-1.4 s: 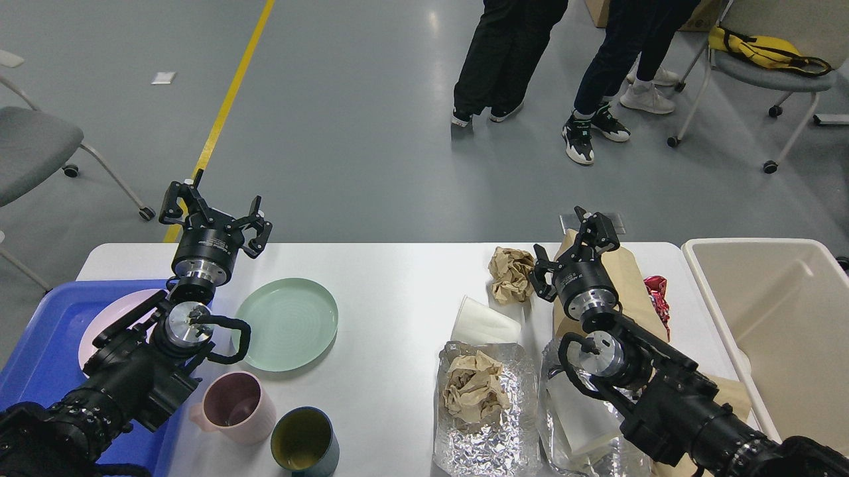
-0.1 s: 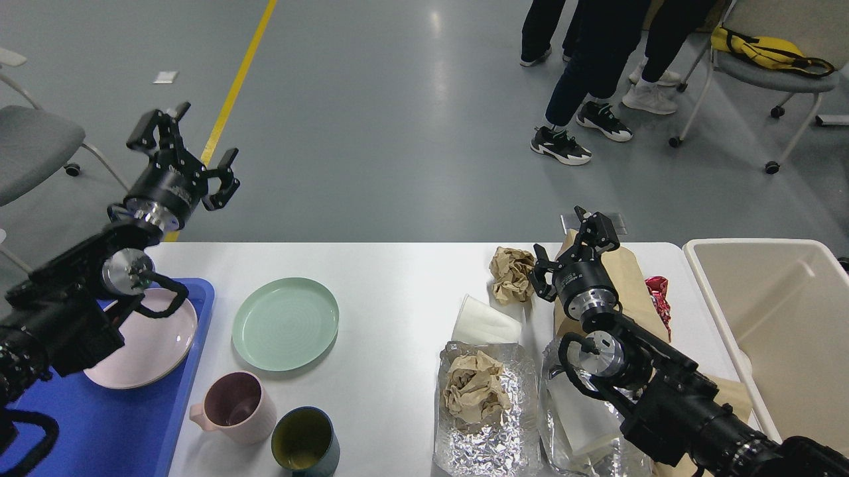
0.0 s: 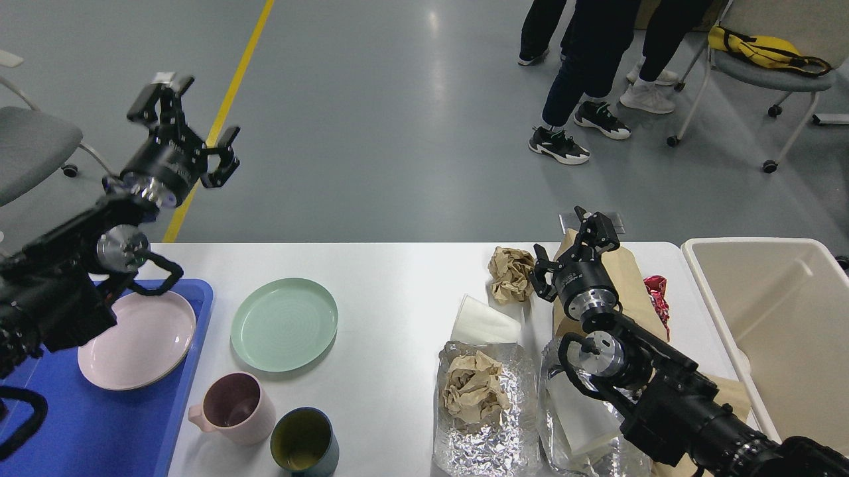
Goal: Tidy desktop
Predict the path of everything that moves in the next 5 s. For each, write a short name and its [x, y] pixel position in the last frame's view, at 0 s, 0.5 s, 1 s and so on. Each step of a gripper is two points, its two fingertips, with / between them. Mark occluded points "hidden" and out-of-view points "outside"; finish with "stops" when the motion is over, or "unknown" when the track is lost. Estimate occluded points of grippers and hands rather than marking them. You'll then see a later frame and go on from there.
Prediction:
left gripper: [190, 78]/[236, 129] [224, 118]/[274, 142] [259, 157]/[311, 155] [327, 199]/[383, 193] [375, 225]/[433, 230] [378, 230]/[436, 236] [360, 253]/[418, 256] [317, 341]/[377, 348] [265, 411]/[327, 429] [239, 436]/[305, 448] [256, 448]/[303, 451]

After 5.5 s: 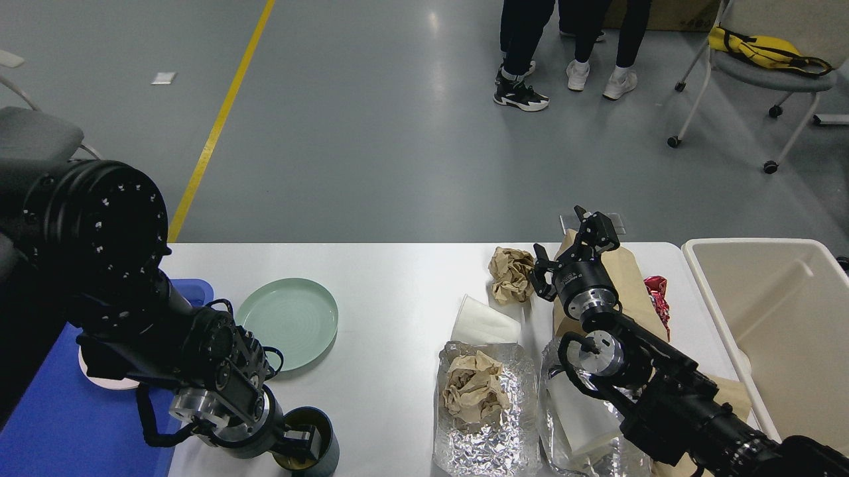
dark teal mug: [305, 443] [298, 448] [286, 446] [285, 428] [272, 390] [196, 323] [74, 357] [22, 427] [4, 454] stops
left gripper: [277, 458]/[304, 453] [276, 468]/[304, 461] [274, 468]/[300, 462] [265, 436]/[294, 425] [244, 386]/[275, 370] [152, 317]/[187, 290] [23, 356]/[58, 331] outside outside outside outside

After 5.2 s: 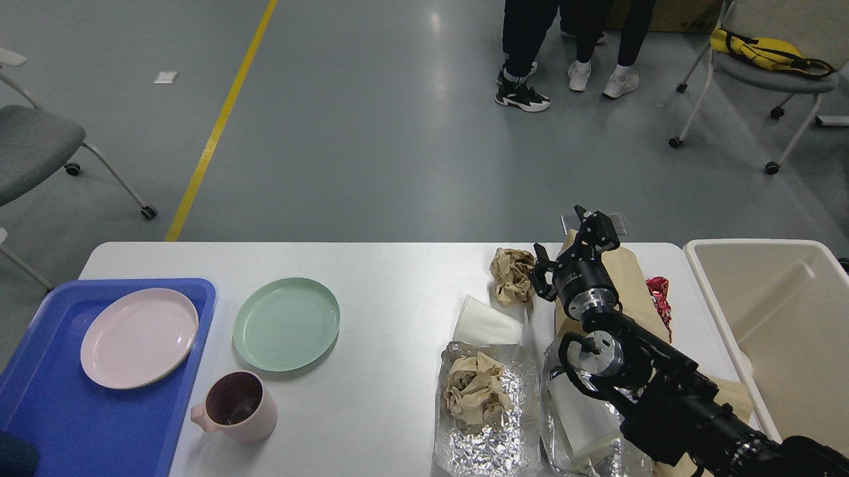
pink mug: [236, 407] [236, 407] [236, 407] [236, 407] [236, 407] [237, 406] [237, 391] [219, 315] [169, 250] [122, 393] [103, 434]
left gripper: outside [80, 186]/[162, 172] [135, 274]/[213, 267] [157, 389]/[227, 384] [170, 395]/[239, 389] [194, 401]/[245, 394] [212, 394]/[239, 379] [188, 313]/[218, 292] [123, 244]/[157, 217] [93, 389]/[125, 368] [74, 435]/[107, 414]

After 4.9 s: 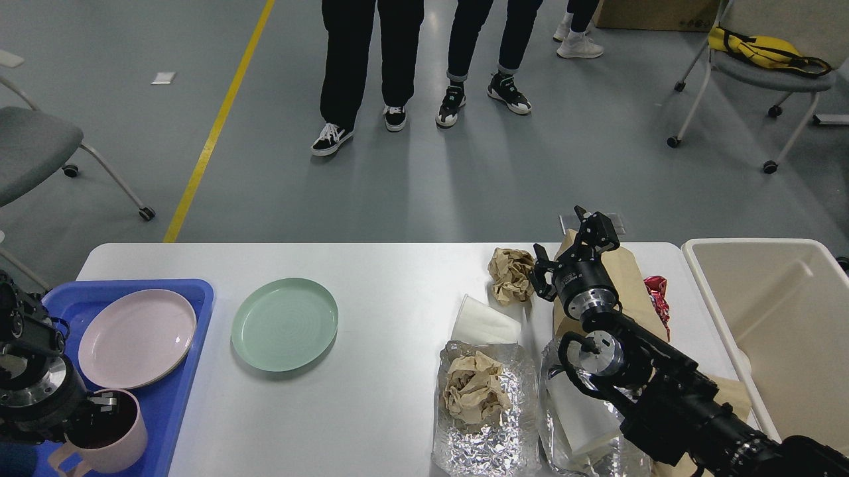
left gripper: [76, 432]/[107, 412] [61, 450]/[107, 427] [5, 424]/[83, 421] [18, 248]/[108, 231] [113, 313]/[184, 281] [212, 345]/[249, 318] [235, 346]/[261, 325] [242, 344]/[261, 327] [249, 344]/[266, 327] [249, 340]/[264, 326] [247, 337]/[261, 325]

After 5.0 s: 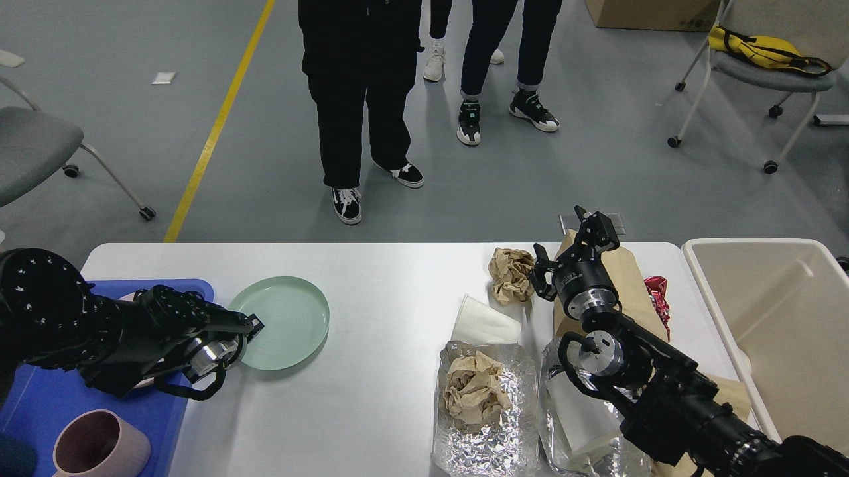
light green plate: [277, 323] [228, 242] [180, 175] [140, 285] [119, 325] [133, 326] [137, 320] [141, 330] stops
left gripper: [247, 337]/[261, 325] [171, 249]/[181, 228] [99, 177]/[106, 147] [79, 306]/[101, 271] [71, 342]/[91, 322] [86, 344]/[106, 323] [90, 340]/[110, 316] [92, 343]/[116, 319] [121, 284]/[140, 254] [213, 177]/[221, 122] [307, 83]/[290, 8]

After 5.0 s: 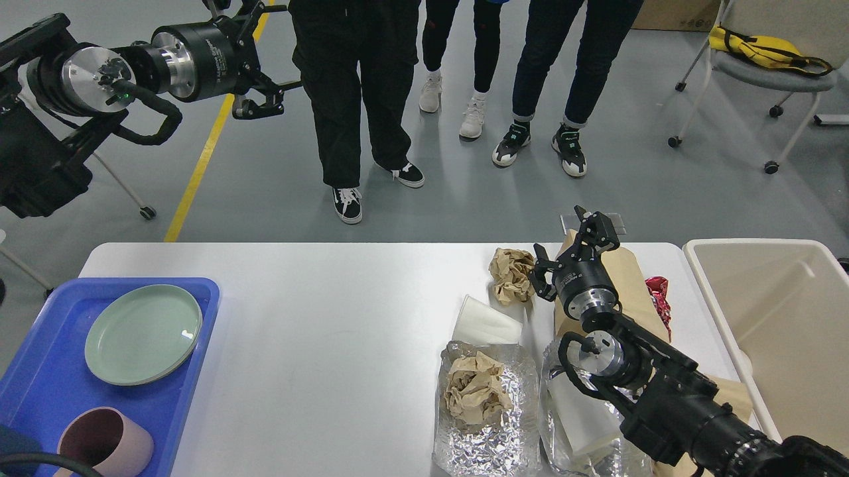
left gripper: [301, 83]/[287, 8] [396, 69]/[342, 1] [360, 112]/[342, 33] [270, 130]/[219, 82] [258, 150]/[198, 117] [289, 189]/[231, 158] [313, 220]/[257, 189] [308, 217]/[252, 187] [309, 212]/[251, 188] stops

